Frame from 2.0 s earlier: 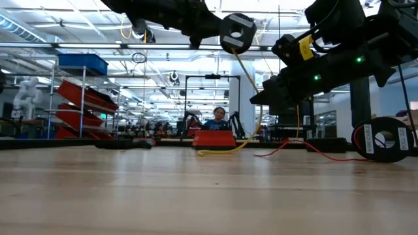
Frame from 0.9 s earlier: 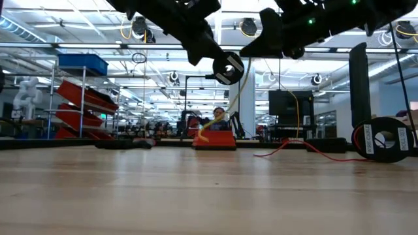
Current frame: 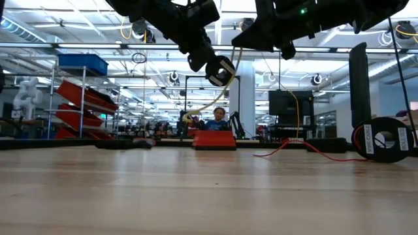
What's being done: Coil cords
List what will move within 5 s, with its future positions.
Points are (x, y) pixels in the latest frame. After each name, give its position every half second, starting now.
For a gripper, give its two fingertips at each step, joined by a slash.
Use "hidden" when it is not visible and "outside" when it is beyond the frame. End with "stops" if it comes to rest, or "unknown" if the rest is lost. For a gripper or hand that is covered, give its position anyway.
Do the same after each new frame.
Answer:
black spool for yellow cord: (220, 71) (225, 66) (238, 67) (243, 68) (248, 61) (252, 53) (252, 48) (252, 54) (252, 55) (252, 57) (252, 59)
yellow cord: (219, 88) (216, 84) (213, 106) (229, 108) (233, 108) (244, 108) (276, 93) (270, 99) (266, 102) (261, 104) (257, 105)
robot's left gripper: (217, 61)/(217, 61) (222, 56)/(222, 56) (234, 57)/(234, 57) (236, 61)/(236, 61) (240, 54)/(240, 54) (244, 51)/(244, 51) (244, 45)/(244, 45) (244, 51)/(244, 51) (245, 52)/(245, 52) (244, 55)/(244, 55) (244, 56)/(244, 56)
robot's right gripper: (234, 41)/(234, 41) (233, 39)/(233, 39) (228, 58)/(228, 58) (237, 60)/(237, 60) (238, 60)/(239, 60) (237, 75)/(238, 75) (251, 89)/(252, 89) (253, 90)/(256, 89) (259, 104)/(262, 102) (265, 114)/(267, 111) (267, 119)/(269, 116)

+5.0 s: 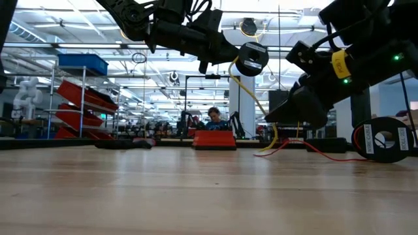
yellow cord: (257, 105) (250, 105) (214, 98) (219, 102) (211, 99) (211, 101) (210, 101) (209, 101) (209, 101) (209, 103) (210, 107)
robot's right gripper: (267, 119)/(269, 116) (262, 121)/(263, 119) (250, 131)/(252, 129) (240, 127)/(241, 126) (224, 136)/(225, 134) (225, 126)/(227, 124) (223, 133)/(225, 132) (222, 136)/(222, 135) (212, 145)/(213, 143) (213, 146)/(214, 144) (219, 152)/(219, 152)

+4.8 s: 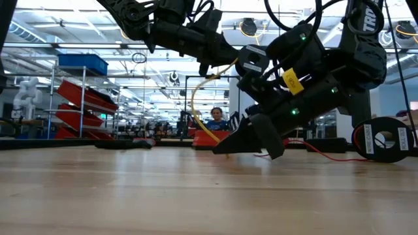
black spool for yellow cord: (251, 61) (250, 67) (240, 67) (224, 80) (213, 96) (214, 98) (222, 103) (229, 110) (230, 92) (227, 61) (215, 47)
yellow cord: (208, 104) (212, 112) (236, 118) (250, 113) (250, 104) (243, 91) (241, 85) (238, 80) (236, 75) (242, 79) (246, 86)
black spool with red wire: (383, 140) (383, 140) (398, 140) (410, 140) stops
robot's left gripper: (245, 59)/(245, 59) (244, 63)/(244, 63) (236, 53)/(236, 53) (220, 77)/(220, 77) (210, 91)/(210, 91) (212, 89)/(212, 89) (222, 101)/(222, 101) (226, 101)/(226, 101) (228, 88)/(228, 88) (226, 38)/(226, 38) (212, 43)/(212, 43)
robot's right gripper: (216, 149)/(216, 149) (234, 156)/(234, 156) (281, 151)/(281, 151) (290, 119)/(290, 119) (285, 94)/(285, 94) (269, 60)/(269, 60) (260, 43)/(260, 43) (266, 60)/(266, 60) (274, 80)/(274, 80) (282, 106)/(282, 106) (287, 107)/(287, 107)

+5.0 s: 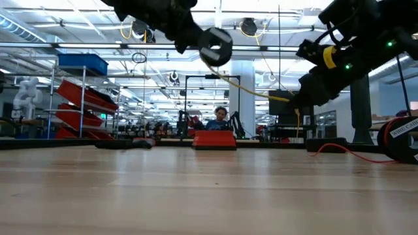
black spool for yellow cord: (215, 47) (199, 69) (211, 102) (224, 108) (239, 108) (257, 96) (263, 86) (266, 77) (262, 84) (258, 91) (254, 99)
yellow cord: (246, 86) (243, 82) (249, 94) (249, 86) (250, 81) (253, 80) (259, 79) (264, 79) (263, 87) (262, 95) (260, 102)
robot's left gripper: (212, 43)/(212, 43) (198, 64)/(198, 64) (211, 93)/(211, 93) (219, 105)/(219, 105) (238, 103)/(238, 103) (252, 88)/(252, 88) (256, 80)/(256, 80) (259, 72)/(259, 72) (262, 64)/(262, 64) (258, 73)/(258, 73) (248, 96)/(248, 96)
robot's right gripper: (287, 107)/(287, 107) (286, 90)/(286, 90) (284, 79)/(284, 79) (273, 62)/(273, 62) (252, 49)/(252, 49) (241, 55)/(241, 55) (246, 59)/(246, 59) (253, 73)/(253, 73) (263, 92)/(263, 92) (272, 105)/(272, 105) (272, 104)/(272, 104)

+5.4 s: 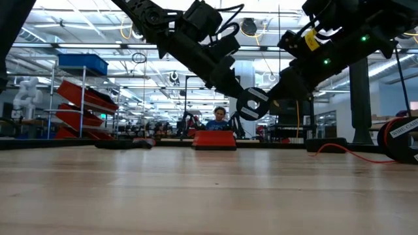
black spool for yellow cord: (253, 104) (250, 105) (248, 122) (249, 137) (254, 138) (259, 139) (263, 140) (256, 140) (254, 139) stops
yellow cord: (257, 104) (255, 105) (252, 122) (253, 135) (257, 136) (260, 137) (262, 138) (253, 138) (251, 137) stops
robot's left gripper: (246, 100)/(246, 100) (244, 95)/(244, 95) (237, 120)/(237, 120) (238, 132)/(238, 132) (236, 142)/(236, 142) (239, 150)/(239, 151) (245, 156)/(245, 158) (245, 156)/(245, 158) (238, 150)/(238, 152) (236, 154)/(235, 156) (233, 154)/(232, 156)
robot's right gripper: (265, 96)/(265, 96) (261, 96)/(261, 96) (261, 110)/(261, 110) (262, 136)/(262, 136) (259, 152)/(261, 151) (261, 153)/(264, 152) (262, 120)/(265, 119) (265, 132)/(268, 131) stops

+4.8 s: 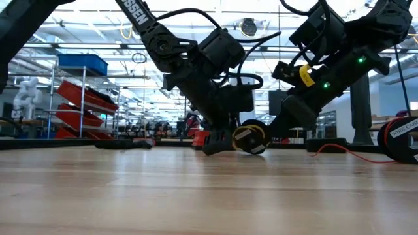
black spool for yellow cord: (252, 137) (252, 137) (253, 137) (253, 136) (252, 136) (252, 137) (256, 137) (254, 143) (251, 146) stops
yellow cord: (249, 136) (248, 136) (247, 136) (246, 135) (246, 136) (246, 137) (248, 137) (252, 145) (254, 149) stops
robot's left gripper: (233, 154)/(233, 156) (234, 145)/(233, 147) (232, 144)/(232, 146) (237, 119)/(236, 122) (247, 125)/(246, 125) (249, 135)/(248, 135) (248, 137)/(248, 137) (246, 139)/(246, 139) (241, 139)/(241, 139) (236, 135)/(235, 135) (236, 137)/(234, 137)
robot's right gripper: (268, 132)/(268, 132) (269, 136)/(269, 136) (270, 135)/(270, 135) (270, 135)/(270, 135) (268, 135)/(268, 135) (267, 133)/(267, 133) (269, 129)/(269, 128) (285, 118)/(286, 115) (286, 120)/(287, 118) (278, 127)/(280, 125) (268, 144)/(269, 142)

